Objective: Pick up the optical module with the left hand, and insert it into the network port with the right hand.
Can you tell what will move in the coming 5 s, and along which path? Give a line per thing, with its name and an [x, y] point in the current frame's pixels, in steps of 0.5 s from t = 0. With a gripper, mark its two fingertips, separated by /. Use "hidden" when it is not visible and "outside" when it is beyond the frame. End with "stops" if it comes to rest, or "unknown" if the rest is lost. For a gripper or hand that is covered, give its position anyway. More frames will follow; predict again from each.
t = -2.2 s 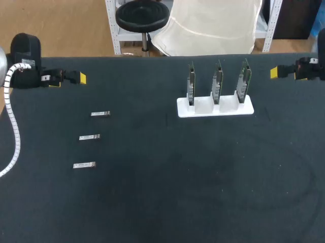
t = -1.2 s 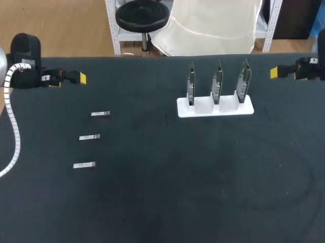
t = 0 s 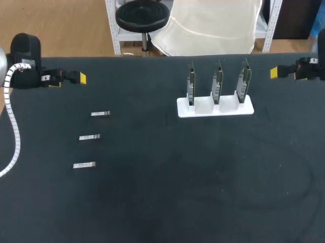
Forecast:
silver optical module: [101, 114] [101, 114] [101, 114] [101, 114] [101, 114] [101, 114] [101, 114] [101, 114] [101, 114] [101, 114] [99, 106]
robot's left gripper: [60, 83]/[83, 80] [58, 78]/[80, 86] [62, 78]/[73, 97] [78, 87]/[78, 109] [85, 95]/[83, 115] [89, 99]/[87, 119] [92, 104]/[90, 125] [93, 105]/[93, 125] [94, 107]/[94, 127] [95, 109]/[94, 126] [94, 115]/[94, 118]

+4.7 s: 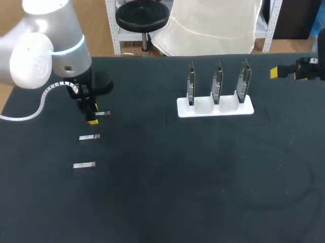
silver optical module: [101, 114] [99, 101] [106, 81] [119, 56] [133, 30] [156, 24] [181, 34] [194, 38] [195, 40] [195, 43] [195, 45]
robot's left gripper: [95, 111]/[95, 122] [94, 112]/[94, 115] [84, 73]/[86, 75] [99, 32]/[101, 34] [125, 28]/[127, 31] [155, 33]/[156, 36] [180, 42]/[180, 45] [194, 46]/[194, 48] [197, 47]/[197, 49] [196, 51]/[196, 53] [195, 53]/[195, 55]

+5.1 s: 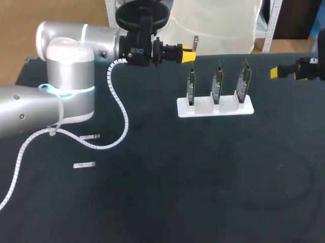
robot's right gripper: [273, 75]/[295, 77] [272, 74]/[295, 74] [257, 52]/[276, 41] [229, 52]/[237, 34] [213, 51]/[211, 32] [203, 52]/[196, 38] [200, 47]/[192, 35] [198, 50]/[191, 37] [197, 50]/[191, 37] [195, 48]/[193, 39] [194, 45]/[194, 43]

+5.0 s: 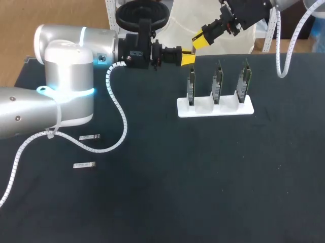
silver optical module: [194, 48] [194, 51] [194, 54] [195, 54] [196, 55] [197, 55] [198, 55] [195, 58] [192, 62] stops
robot's left gripper: [194, 55]/[194, 57] [192, 50]/[194, 63] [183, 55]/[185, 73] [182, 64]/[184, 83] [183, 68]/[185, 87] stops
robot's right gripper: [194, 45]/[194, 43] [195, 47]/[194, 44] [195, 48]/[194, 45] [195, 48]/[195, 45] [197, 47]/[196, 44] [198, 47]/[197, 44] [198, 49]/[197, 47] [193, 53]/[193, 50] [193, 58]/[192, 55] stops

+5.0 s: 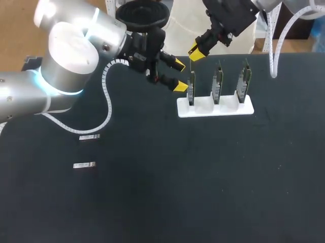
silver optical module: [191, 62] [192, 65] [192, 72] stops
robot's right gripper: [192, 58]/[191, 55] [192, 59]/[191, 57] [192, 62]/[190, 54] [197, 59]/[193, 46] [192, 56]/[192, 55] [190, 59]/[190, 59] [190, 62]/[190, 62] [189, 63]/[189, 63] [190, 65]/[190, 64] [189, 64]/[189, 64] [193, 51]/[193, 51]

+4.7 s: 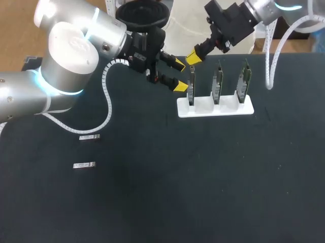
robot's left gripper: [183, 69]/[186, 87] [183, 69]/[186, 87] [183, 69]/[186, 87] [183, 69]/[186, 87] [183, 69]/[186, 87] [183, 69]/[186, 87] [183, 69]/[186, 87] [179, 64]/[182, 83] [151, 73]/[152, 95] [115, 103]/[115, 127] [96, 113]/[94, 138]
robot's right gripper: [188, 61]/[188, 61] [202, 48]/[202, 48] [223, 54]/[223, 54] [233, 60]/[233, 60] [233, 60]/[233, 60] [230, 63]/[230, 63] [231, 65]/[228, 61] [234, 70]/[226, 57] stops

